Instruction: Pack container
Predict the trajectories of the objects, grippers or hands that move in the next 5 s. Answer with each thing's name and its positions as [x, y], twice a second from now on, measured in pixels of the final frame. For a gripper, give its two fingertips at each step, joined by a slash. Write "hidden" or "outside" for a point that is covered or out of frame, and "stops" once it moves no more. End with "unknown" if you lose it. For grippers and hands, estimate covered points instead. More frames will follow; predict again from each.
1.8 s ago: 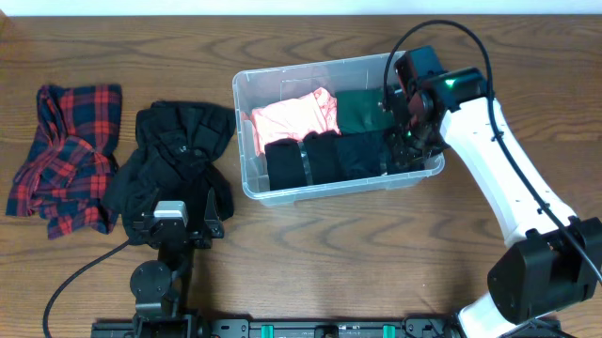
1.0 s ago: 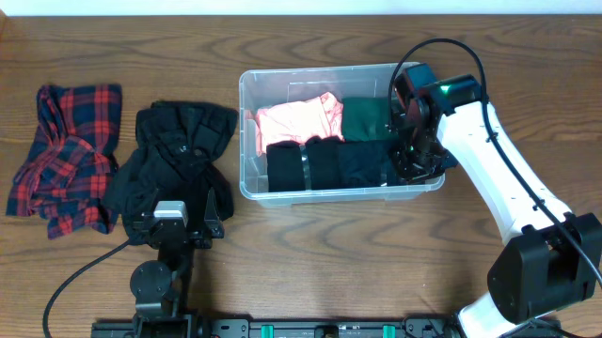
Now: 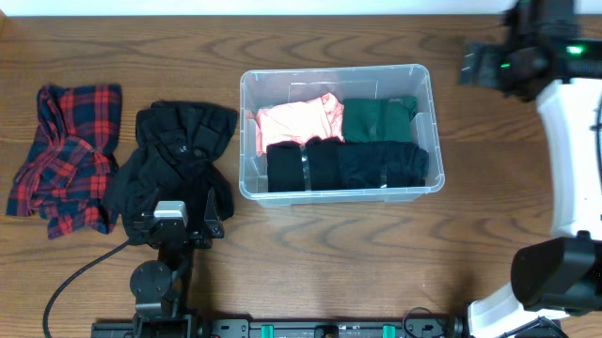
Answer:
loose black garment: [173, 169] [173, 169] [173, 169] [173, 169] [173, 169] [173, 169] [172, 168] [170, 152] [167, 112] [220, 96] [328, 125]
left gripper: [157, 190]/[212, 189] [153, 189]/[212, 188] [150, 185]/[212, 184] [147, 175]/[212, 176] [148, 172]/[213, 175] [152, 177]/[214, 183] [160, 178]/[205, 184] [161, 164]/[182, 167] [143, 129]/[158, 132] [178, 110]/[191, 116] [275, 123]/[286, 131]
right gripper: [463, 75]/[527, 83] [510, 77]/[568, 97] [538, 79]/[593, 105] stops

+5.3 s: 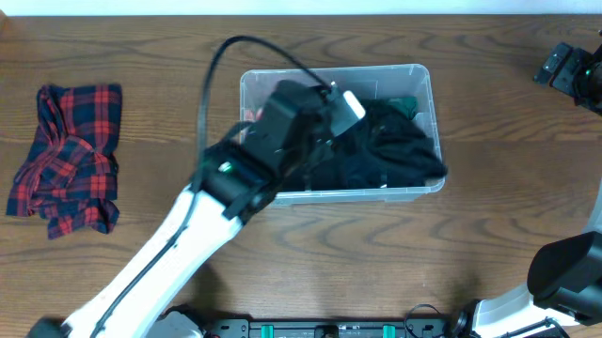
loose black garment: [365, 145] [350, 107] [347, 107] [351, 128] [350, 136] [348, 138] stops
left gripper: [318, 130]/[328, 137] [315, 108]/[326, 115] [318, 110]/[330, 117] [314, 109]/[325, 117] [317, 117]/[332, 127] [324, 127]/[342, 141] [330, 137]/[352, 155] [265, 131]/[304, 146] [183, 121]/[243, 132] [101, 114]/[169, 117] [82, 121]/[143, 125]

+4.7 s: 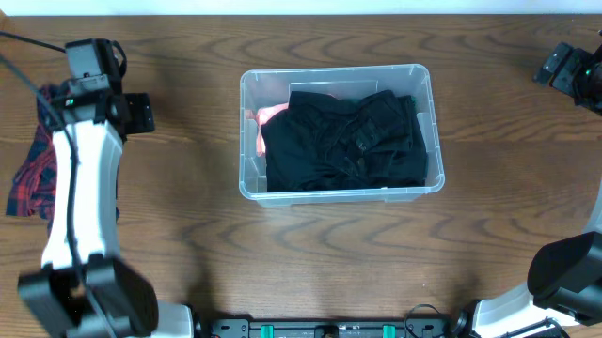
red plaid shirt: [70, 161] [70, 161] [63, 163] [56, 165] [49, 169] [46, 170] [90, 112] [201, 71] [321, 76] [346, 110] [347, 128]
left gripper: [85, 113]/[150, 115] [80, 127]/[137, 131] [80, 126]/[128, 130] [79, 125]/[119, 129] [81, 126]/[111, 129] [88, 127]/[108, 129] [102, 88]/[115, 90] [183, 72]/[196, 76] [295, 90]/[306, 97] [334, 114]/[346, 123] [334, 116]/[354, 134]

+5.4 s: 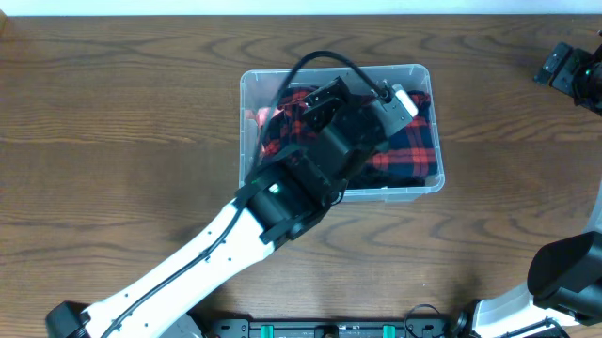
left gripper: [314, 101]/[367, 150] [327, 115]/[371, 148] [334, 120]/[367, 148] [329, 118]/[365, 148] [257, 142]/[316, 179] [177, 180]/[256, 225] [132, 174]/[217, 174] [131, 176]/[204, 164] [154, 183]/[208, 179] [162, 190]/[214, 186] [162, 190]/[214, 186]

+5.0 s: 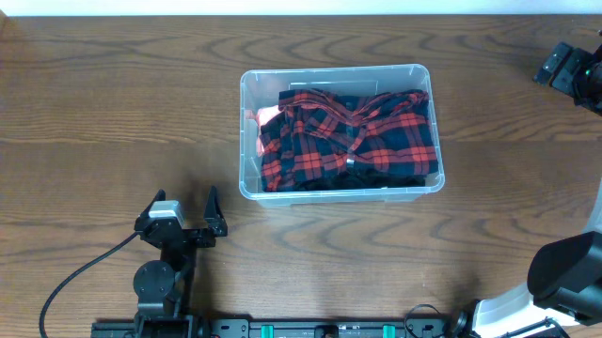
right gripper: [538, 79]/[593, 105] [538, 79]/[593, 105] [510, 98]/[571, 116] [474, 133]/[538, 142] [458, 166]/[514, 171] [449, 181]/[503, 184] stops

